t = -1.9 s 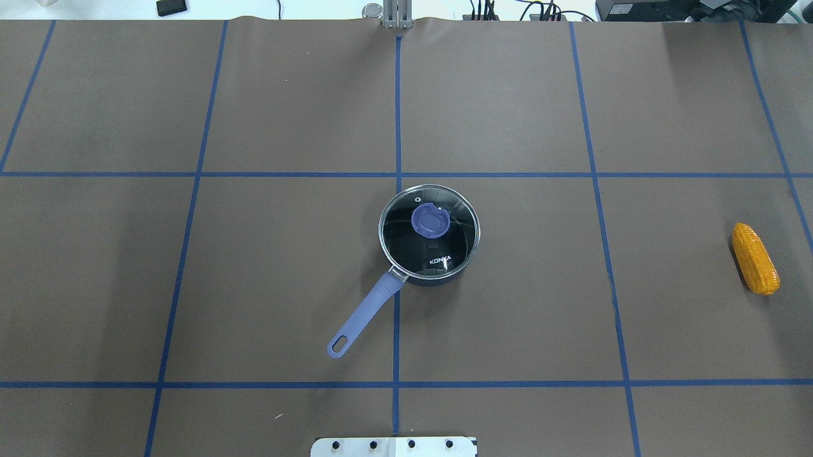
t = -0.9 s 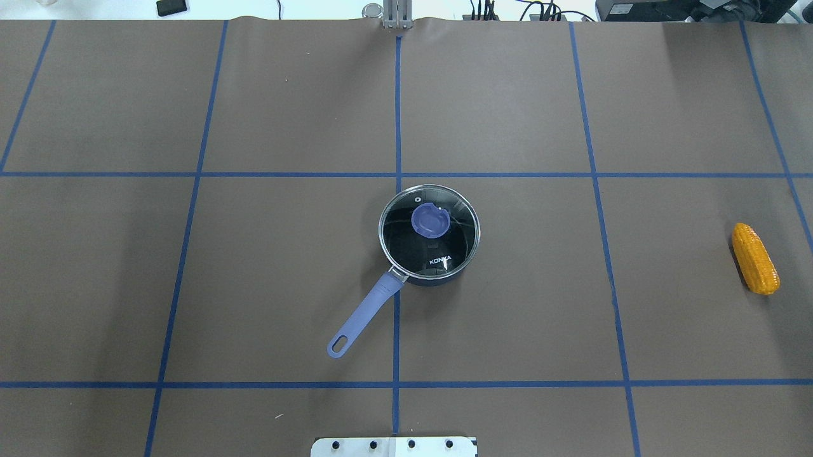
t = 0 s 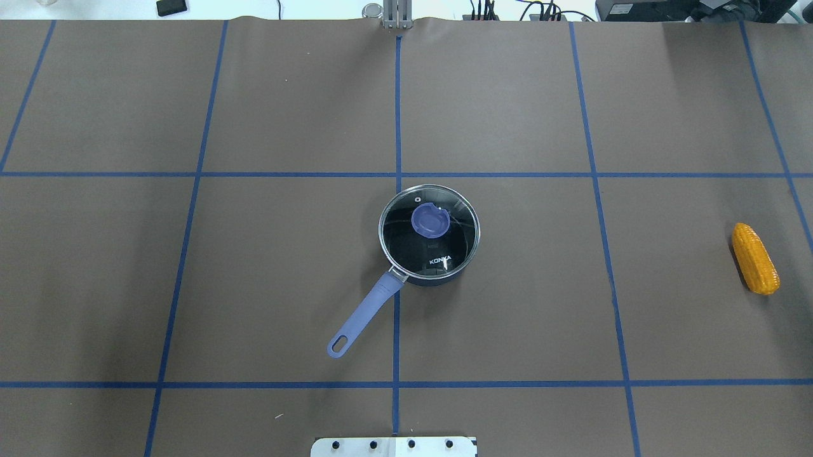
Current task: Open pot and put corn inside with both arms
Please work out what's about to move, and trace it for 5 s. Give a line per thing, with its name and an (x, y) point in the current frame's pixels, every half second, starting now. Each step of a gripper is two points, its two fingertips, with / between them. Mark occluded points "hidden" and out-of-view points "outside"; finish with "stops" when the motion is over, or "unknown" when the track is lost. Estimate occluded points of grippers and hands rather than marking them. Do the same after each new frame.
robot's left gripper: outside outside (74, 103)/(113, 114) (239, 124)/(288, 129) (355, 153)/(411, 154) (404, 186)/(458, 186) (409, 206)/(462, 208) (406, 213)/(458, 216) (412, 215)/(450, 217) (415, 213)/(452, 215) (401, 208)/(440, 211)

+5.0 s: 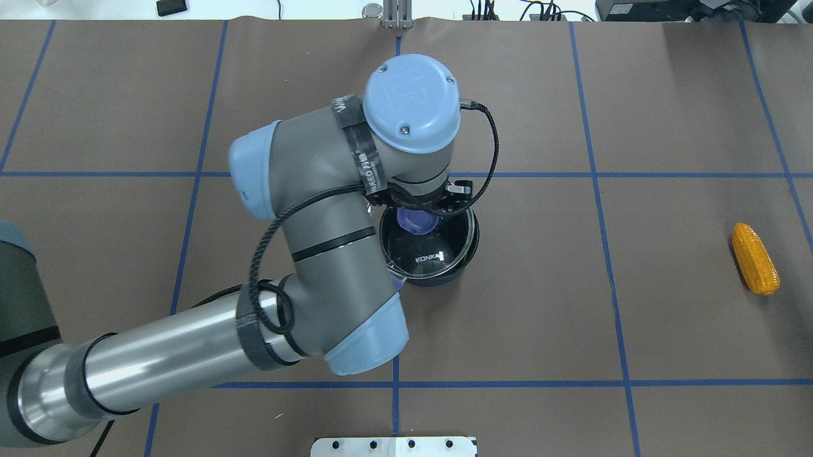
glass lid with blue knob: (422, 228) (306, 225) (189, 222) (98, 232) (77, 265) (73, 272) (78, 269) stops
robot's left gripper: (399, 208)/(438, 211) (289, 183)/(327, 195) (154, 169)/(189, 189) (75, 207)/(105, 228) (52, 246)/(80, 263) (51, 253)/(76, 269) (57, 250)/(82, 266) (55, 238)/(90, 262) (23, 220)/(59, 242) outside outside

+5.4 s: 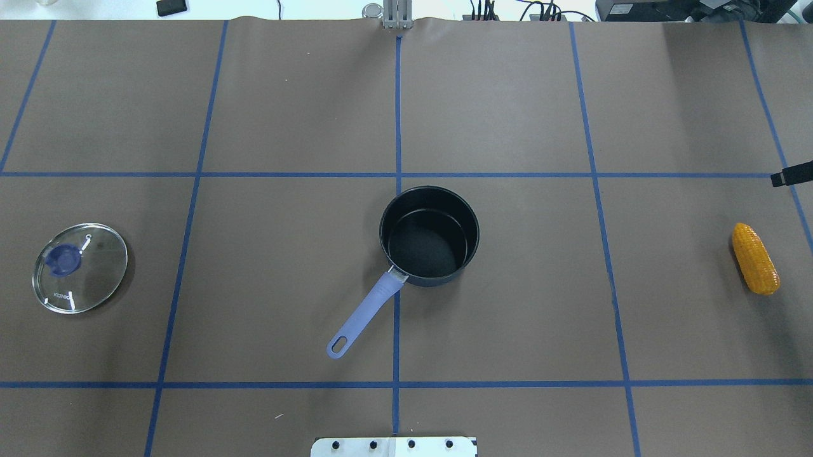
yellow corn cob: (755, 259) (755, 259) (754, 259) (754, 257) (727, 239) (651, 196) (565, 178) (486, 181) (438, 202) (424, 232) (426, 241)
robot's right gripper: (769, 182)/(812, 173) (737, 227)/(779, 220) (737, 259)/(777, 250) (734, 267)/(765, 259) (715, 252)/(731, 248) (632, 203)/(647, 198) (545, 184)/(560, 183) (468, 183)/(485, 185) (413, 213)/(431, 215) (402, 218)/(428, 220) (408, 199)/(454, 204)

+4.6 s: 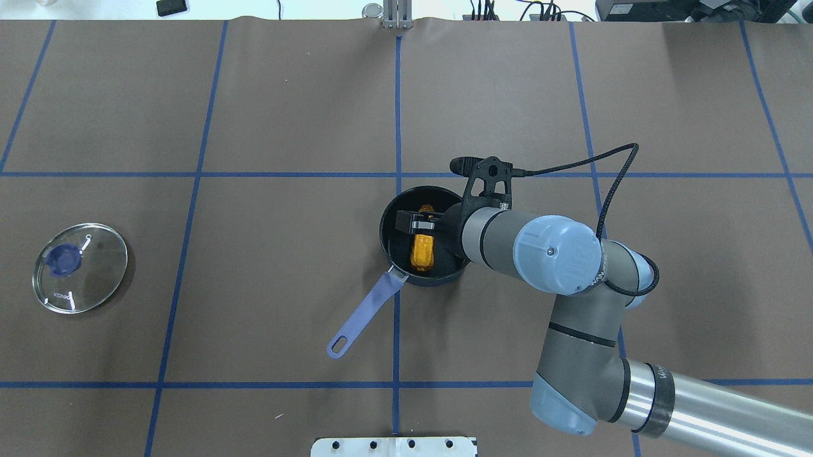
robot's right gripper: (399, 218)/(434, 220) (420, 187)/(466, 193) (526, 138)/(574, 140) (669, 122)/(718, 107) outside outside outside stops

